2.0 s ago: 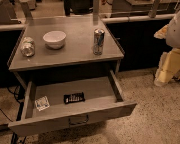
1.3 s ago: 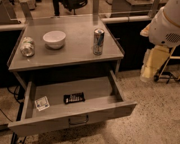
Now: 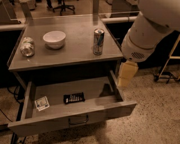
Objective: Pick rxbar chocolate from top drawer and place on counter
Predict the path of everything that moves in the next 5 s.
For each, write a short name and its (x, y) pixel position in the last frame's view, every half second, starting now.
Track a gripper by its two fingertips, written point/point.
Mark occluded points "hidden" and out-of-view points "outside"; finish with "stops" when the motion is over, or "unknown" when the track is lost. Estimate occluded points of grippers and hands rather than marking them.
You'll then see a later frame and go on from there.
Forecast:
robot gripper with yellow fingers: (121, 88)/(120, 78) (119, 90)/(118, 80) (112, 92)/(112, 83) (104, 95)/(104, 86) (100, 98)/(99, 89) (95, 101)/(95, 92) (92, 102)/(92, 93) (90, 103)/(90, 94) (89, 100)/(90, 91) (87, 102)/(88, 93) (85, 103)/(86, 94)

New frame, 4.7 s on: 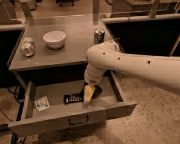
robot gripper with yellow fingers: (86, 103)/(87, 94) (84, 103)/(85, 94) (79, 103)/(80, 94) (79, 103)/(80, 94) (78, 106)/(79, 96) (77, 108)/(78, 97) (75, 109)/(76, 96) (76, 109)/(77, 95) (77, 109)/(78, 95) (78, 109)/(79, 95) (77, 107)/(78, 95)

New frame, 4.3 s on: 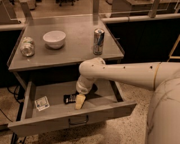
black chocolate RXBAR: (74, 98) (74, 98) (74, 98) (74, 98) (75, 98) (76, 99) (75, 93) (75, 90) (75, 86) (75, 84) (76, 80)
robot gripper with yellow fingers: (78, 109)/(79, 95) (77, 108)/(78, 95) (77, 106)/(78, 95) (76, 105)/(77, 95) (76, 104)/(77, 96) (77, 103)/(78, 96) (77, 98)/(78, 91) (77, 96)/(78, 89) (77, 92)/(78, 85) (77, 90)/(77, 83) (77, 86)/(78, 79)

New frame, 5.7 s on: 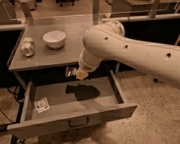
black chocolate RXBAR: (77, 73) (74, 62) (74, 61) (73, 58) (72, 54) (71, 52) (70, 52) (71, 52) (71, 53) (72, 53) (72, 54)
robot gripper with yellow fingers: (79, 79)/(80, 73) (76, 69)/(77, 63) (75, 68)/(76, 62) (74, 64)/(75, 58) (73, 60)/(74, 53) (71, 58)/(73, 51) (71, 57)/(72, 51) (71, 57)/(72, 51) (72, 58)/(73, 51) stops

